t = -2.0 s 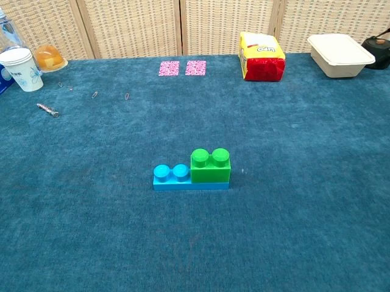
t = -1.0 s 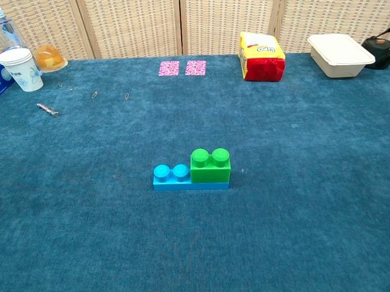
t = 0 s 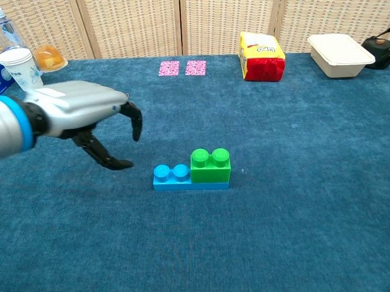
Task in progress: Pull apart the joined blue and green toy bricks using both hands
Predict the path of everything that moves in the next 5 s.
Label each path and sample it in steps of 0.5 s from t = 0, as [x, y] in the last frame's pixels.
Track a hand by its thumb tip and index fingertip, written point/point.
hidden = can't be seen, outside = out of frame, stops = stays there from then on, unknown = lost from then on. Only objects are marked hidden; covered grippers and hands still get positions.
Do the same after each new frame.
blue toy brick: [191, 179] [191, 179] [190, 180] [185, 176] [193, 133] [210, 90] [245, 91] [284, 98] [298, 94] [302, 88] [298, 85]
green toy brick: [210, 166] [210, 166] [210, 167] [202, 174] [212, 136] [231, 93] [267, 97] [311, 106] [324, 106] [327, 101] [318, 101]
left robot hand: [132, 164]/[136, 140] [166, 182]/[168, 159] [175, 192]/[171, 169] [164, 178]/[172, 158] [169, 130]/[180, 111] [186, 87]/[198, 67] [220, 86]/[233, 67] [263, 93]/[278, 70] [283, 89]/[300, 63] [287, 85]/[304, 57] [287, 83]/[303, 56]
right robot hand: outside outside outside outside outside outside [389, 97]/[380, 54] [372, 103]/[355, 55] [348, 114]/[331, 69] [333, 122]/[319, 78] [323, 123]/[314, 79]

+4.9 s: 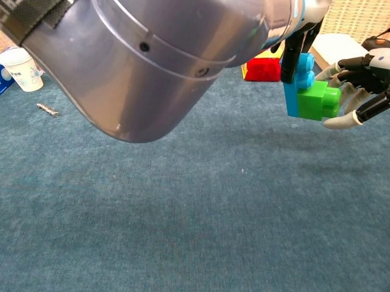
blue toy brick: [298, 85] [299, 84] [303, 77] [301, 76] [291, 82] [277, 81] [249, 76] [216, 88] [213, 119] [197, 134] [193, 136]
green toy brick: [318, 100] [320, 99] [326, 89] [327, 87] [334, 84] [344, 92] [339, 124] [321, 153] [326, 154] stops
left robot hand: [287, 82]/[303, 56] [286, 82]/[301, 55] [290, 76]/[299, 46] [290, 75]/[298, 44] [277, 80]/[287, 51] [261, 79]/[273, 50] [233, 75]/[245, 47] [201, 88]/[209, 61] [198, 111]/[228, 51] [161, 90]/[187, 19] outside
right robot hand: [324, 124]/[314, 80] [321, 119]/[313, 76] [319, 109]/[315, 67] [314, 101]/[319, 64] [316, 95]/[328, 62] [326, 103]/[338, 72] [339, 132]/[336, 102] [349, 144]/[330, 108] [371, 126]/[351, 86] [383, 113]/[363, 71] outside

